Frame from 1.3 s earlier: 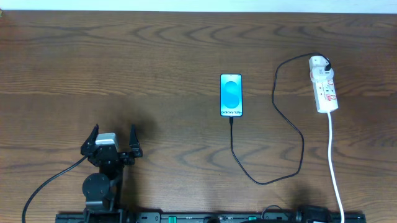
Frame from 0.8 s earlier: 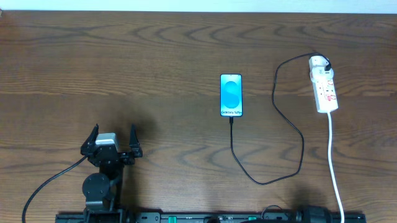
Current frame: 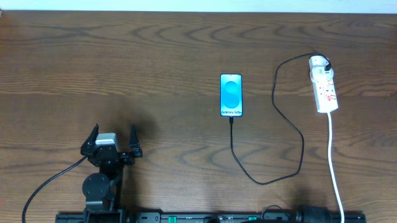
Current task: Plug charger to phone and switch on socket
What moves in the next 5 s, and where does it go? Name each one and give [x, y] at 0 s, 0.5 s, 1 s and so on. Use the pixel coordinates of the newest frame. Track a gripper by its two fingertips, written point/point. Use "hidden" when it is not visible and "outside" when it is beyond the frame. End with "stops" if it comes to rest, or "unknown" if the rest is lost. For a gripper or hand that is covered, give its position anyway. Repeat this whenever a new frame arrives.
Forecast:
robot's right gripper: outside outside [339, 137]/[395, 136] [312, 120]/[353, 120] [304, 120]/[340, 120] [295, 122]/[330, 121] [291, 126]/[324, 126] stops

